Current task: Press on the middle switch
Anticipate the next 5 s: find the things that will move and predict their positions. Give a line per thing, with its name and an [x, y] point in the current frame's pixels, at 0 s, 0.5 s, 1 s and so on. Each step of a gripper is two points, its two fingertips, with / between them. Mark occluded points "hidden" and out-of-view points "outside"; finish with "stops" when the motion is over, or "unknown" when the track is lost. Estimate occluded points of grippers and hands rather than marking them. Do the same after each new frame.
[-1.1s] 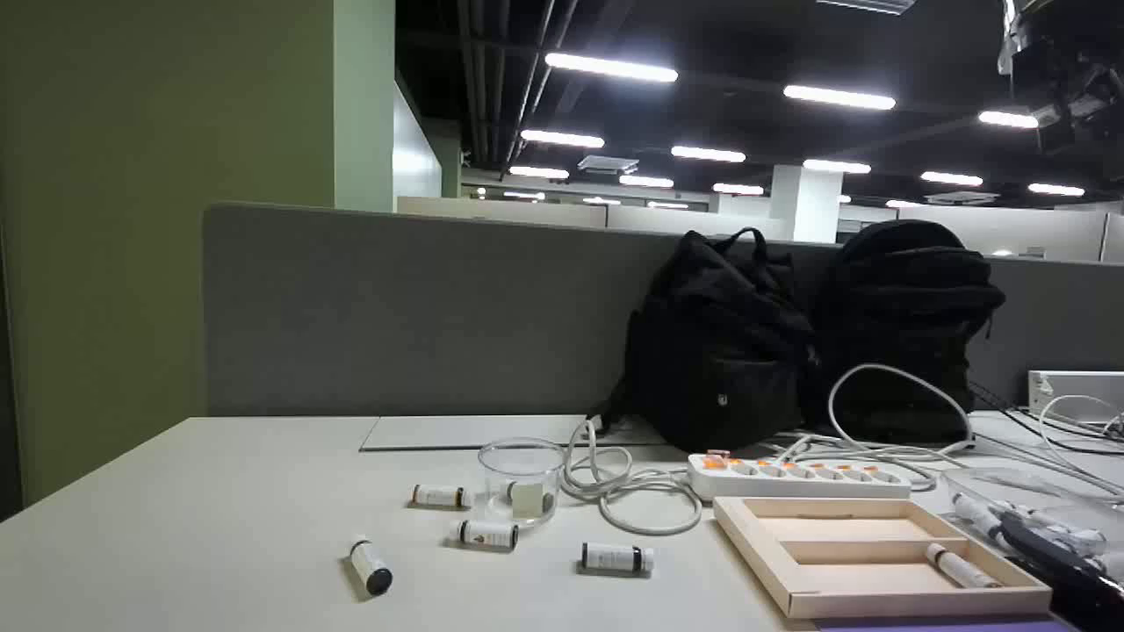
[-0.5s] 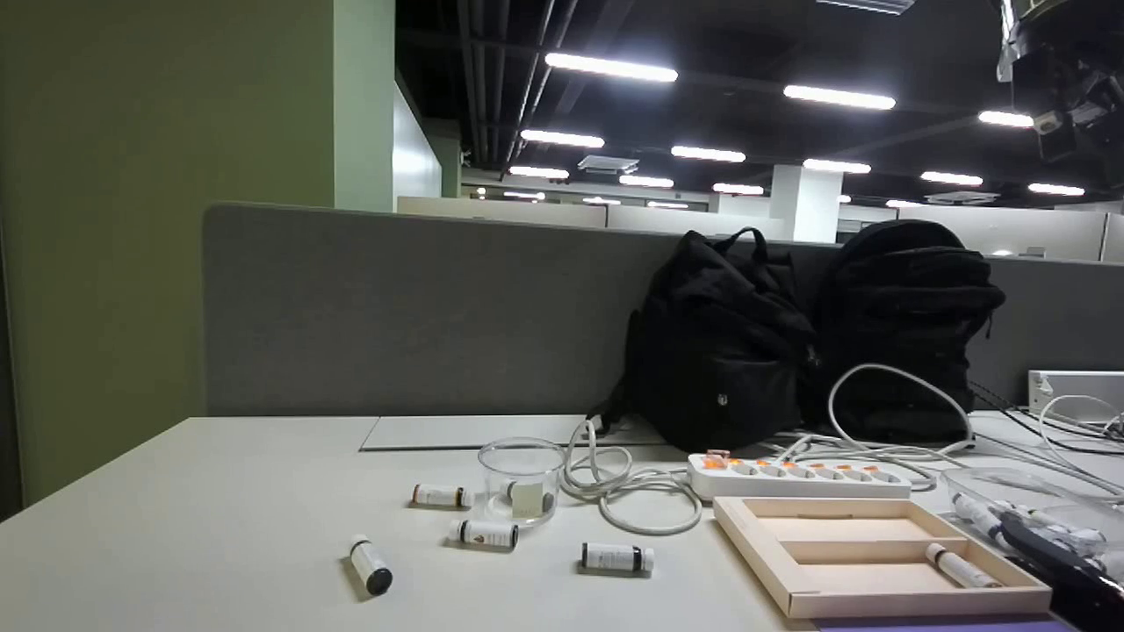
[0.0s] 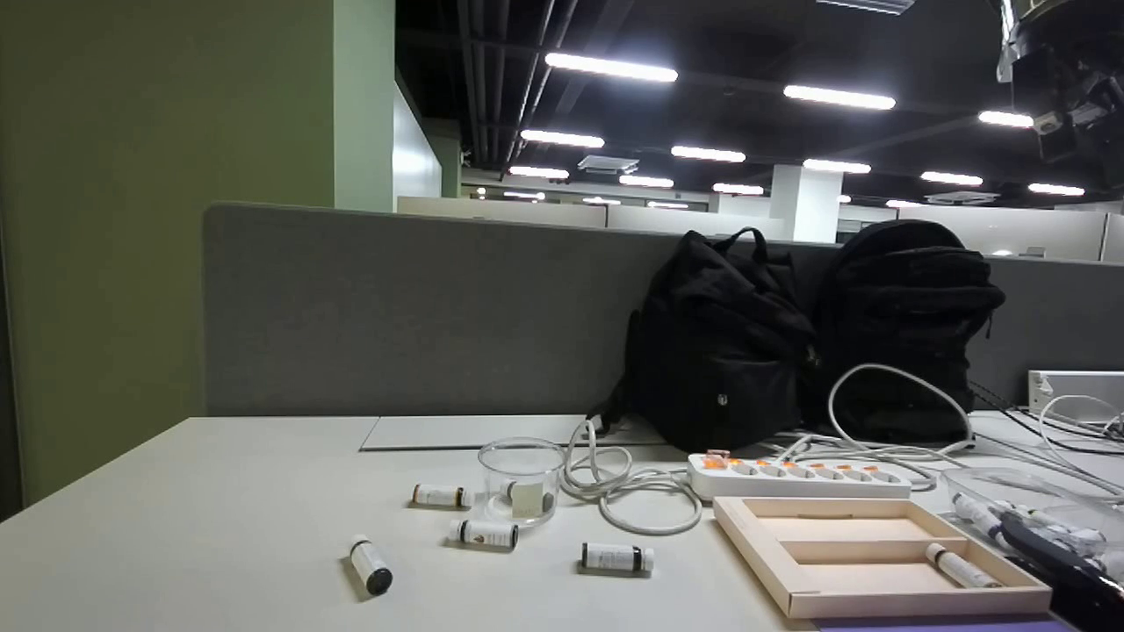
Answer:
gripper: [1122, 182]/[1063, 158] [1044, 214]/[989, 192] [1025, 218]/[973, 201] [920, 233]/[880, 230] [854, 285]/[838, 283] [840, 313]/[839, 312] [879, 301]/[879, 301] [877, 302]/[876, 302] [860, 337]/[859, 337] [841, 379]/[841, 379] [834, 420]/[834, 420]

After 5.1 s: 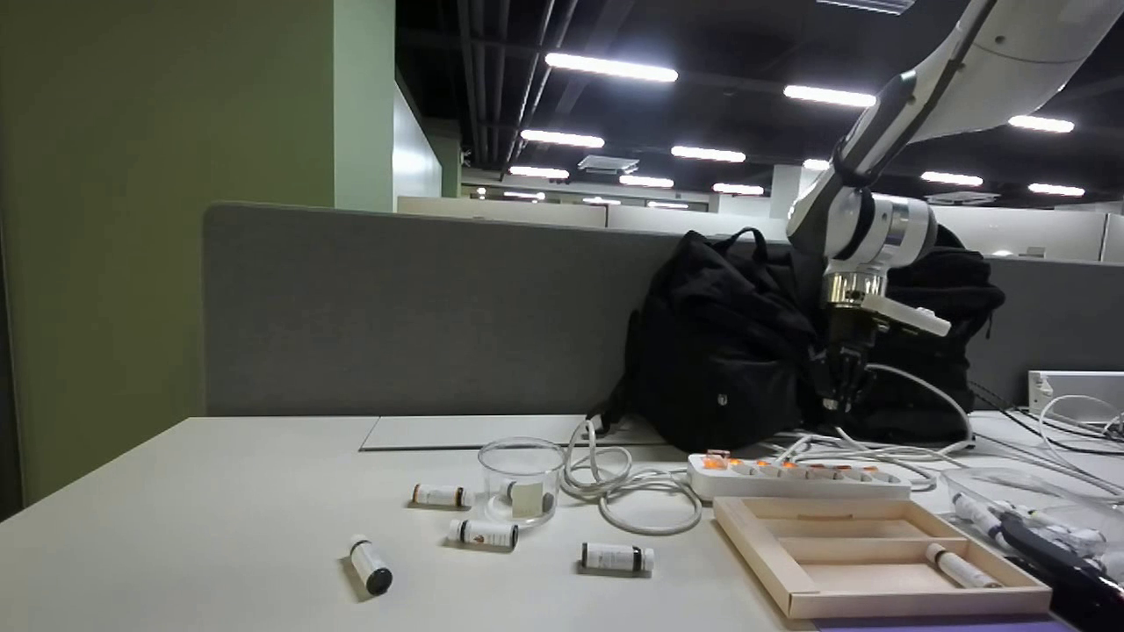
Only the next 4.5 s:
gripper: [835, 425]/[835, 425] [846, 444]/[846, 444] [839, 446]/[839, 445] [816, 451]/[816, 451] [815, 461]/[815, 461] [818, 463]/[818, 463] [820, 463]/[819, 463] [825, 425]/[823, 425] [852, 396]/[834, 390] [883, 379]/[848, 362]

